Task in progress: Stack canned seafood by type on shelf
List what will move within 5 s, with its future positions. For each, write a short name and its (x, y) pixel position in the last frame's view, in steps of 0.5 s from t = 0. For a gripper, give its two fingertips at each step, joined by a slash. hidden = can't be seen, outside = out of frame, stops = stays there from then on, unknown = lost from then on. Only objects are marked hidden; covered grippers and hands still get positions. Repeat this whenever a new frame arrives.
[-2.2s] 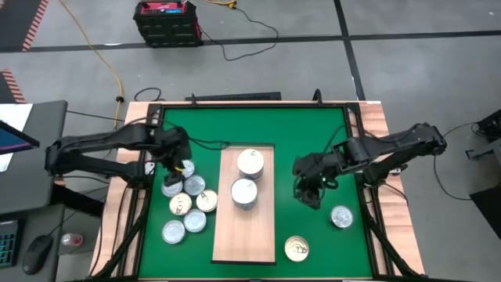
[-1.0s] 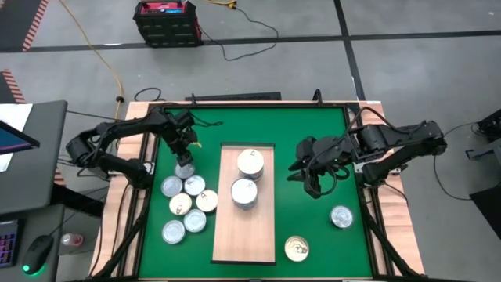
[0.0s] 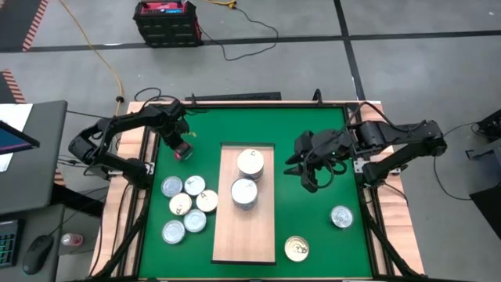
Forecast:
red-label can: (184, 152) (187, 148) (191, 145) (195, 143) (196, 142) (198, 141) (208, 164) (226, 181) (237, 187) (240, 188) (243, 190)
robot's left gripper: (180, 150)/(180, 150) (176, 122)/(176, 122) (191, 127)/(199, 134) (193, 138)/(201, 146) (194, 145)/(197, 149) (195, 142)/(196, 148) (203, 166)/(201, 176) (225, 181)/(222, 189) (234, 188)/(230, 194) (237, 185)/(231, 193) (238, 188)/(231, 199)
robot's right gripper: (285, 172)/(286, 163) (284, 169)/(285, 160) (284, 166)/(285, 157) (284, 169)/(285, 160) (285, 170)/(285, 161) (291, 157)/(293, 149) (287, 147)/(290, 139) (286, 141)/(291, 135) stops

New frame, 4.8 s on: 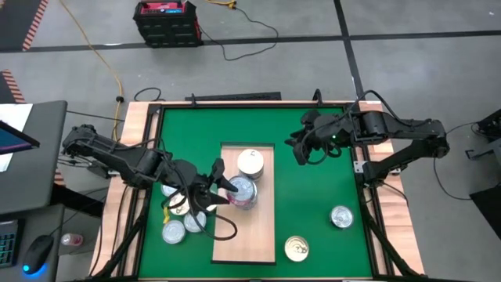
light blue-label can: hidden hidden (194, 186) (194, 186) (194, 186) (194, 186) (194, 186) (194, 186) (194, 186) (196, 182) (196, 176)
robot's left gripper: (237, 191)/(230, 202) (235, 181)/(230, 195) (196, 177)/(195, 189) (191, 178)/(195, 186) (189, 167)/(193, 173) (195, 173)/(196, 178) (190, 172)/(191, 177) (189, 169)/(192, 173) (191, 172)/(194, 176) (193, 174)/(194, 175) (188, 164)/(188, 164)
robot's right gripper: (285, 141)/(290, 136) (285, 145)/(290, 139) (287, 162)/(289, 154) (288, 163)/(289, 157) (287, 163)/(287, 157) (285, 164)/(286, 158) (285, 162)/(286, 156) stops

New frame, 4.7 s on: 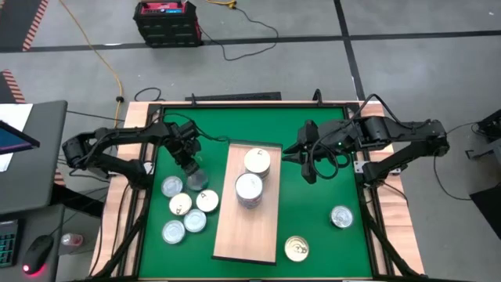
light blue-label can: (197, 180) (195, 173) (192, 165) (192, 165) (191, 165) (198, 150) (213, 150) (232, 169) (244, 180) (248, 181) (249, 183)
robot's left gripper: (193, 170)/(193, 170) (187, 151)/(187, 151) (190, 143)/(195, 147) (184, 154)/(194, 164) (187, 159)/(195, 166) (192, 149)/(196, 153) (210, 145)/(210, 154) (230, 171)/(227, 181) (240, 178)/(236, 185) (247, 179)/(243, 186) (244, 177)/(236, 191)
robot's right gripper: (283, 159)/(283, 153) (283, 159)/(283, 152) (282, 154)/(283, 148) (282, 150)/(282, 144) (282, 150)/(282, 144) (283, 151)/(283, 145) (289, 146)/(290, 140) (288, 131)/(290, 126) (278, 134)/(281, 130) (274, 137)/(276, 133) (274, 138)/(276, 133)

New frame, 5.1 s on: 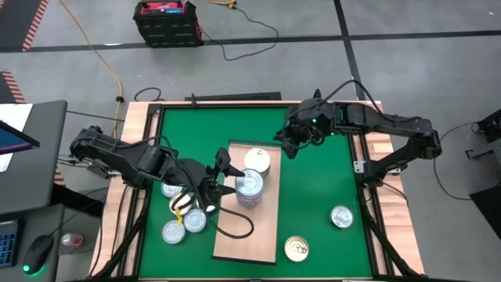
gold-lid can with dark label: (297, 248) (297, 248) (297, 248) (304, 240) (310, 224) (314, 207) (315, 206) (319, 203) (323, 202) stops
robot's left gripper: (243, 176)/(236, 191) (211, 133)/(211, 151) (192, 112)/(198, 123) (185, 103)/(192, 112) (187, 105)/(193, 115) (187, 105)/(193, 115) (187, 105)/(193, 115) (186, 103)/(193, 114) (186, 104)/(193, 114) (190, 114)/(196, 124) (192, 121)/(195, 132)
robot's right gripper: (274, 139)/(276, 134) (290, 206)/(291, 201) (303, 243)/(303, 234) (303, 237)/(303, 233) (313, 212)/(312, 211) (314, 187)/(314, 186) (316, 200)/(316, 196) (317, 195)/(317, 195) (322, 181)/(322, 180) (330, 199)/(332, 190) (320, 208)/(326, 191)

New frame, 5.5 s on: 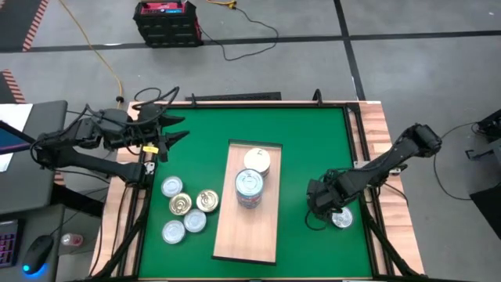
gold-lid can with dark label: hidden hidden hidden hidden (268, 150) (258, 156) stops
robot's left gripper: (186, 120)/(190, 131) (185, 120)/(189, 132) (190, 130)/(192, 141) (210, 140)/(209, 151) (210, 126)/(210, 135) (223, 128)/(224, 137) (232, 130)/(234, 139) (234, 130)/(236, 140) (234, 132)/(236, 141) (230, 145)/(230, 154) (195, 166)/(197, 176)
robot's right gripper: (319, 208)/(325, 189) (317, 209)/(319, 195) (323, 194)/(323, 182) (300, 164)/(299, 150) (273, 156)/(270, 143) (264, 162)/(258, 152) (263, 159)/(258, 148) (265, 163)/(259, 152) (267, 169)/(257, 151) (271, 170)/(263, 151) (303, 150)/(308, 128)

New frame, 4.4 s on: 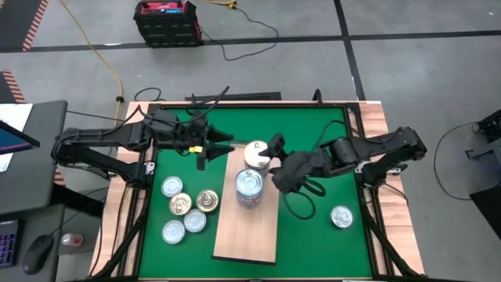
gold-lid can with dark label: (207, 201) (207, 201) (207, 201) (207, 201) (207, 201) (207, 201) (206, 194) (203, 178) stops
robot's left gripper: (234, 139)/(234, 149) (200, 163)/(203, 173) (194, 180)/(195, 190) (198, 186)/(202, 192) (203, 187)/(206, 191) (204, 190)/(205, 192) (201, 189)/(202, 190) (191, 176)/(191, 176) (193, 168)/(198, 171) (197, 177)/(208, 178) (185, 176)/(197, 178)
robot's right gripper: (269, 171)/(259, 154) (296, 154)/(299, 130) (311, 159)/(317, 143) (303, 171)/(308, 156) (303, 167)/(309, 153) (303, 167)/(309, 153) (302, 167)/(308, 153) (300, 167)/(306, 153) (300, 166)/(307, 152) (300, 161)/(306, 148) (300, 162)/(306, 147)

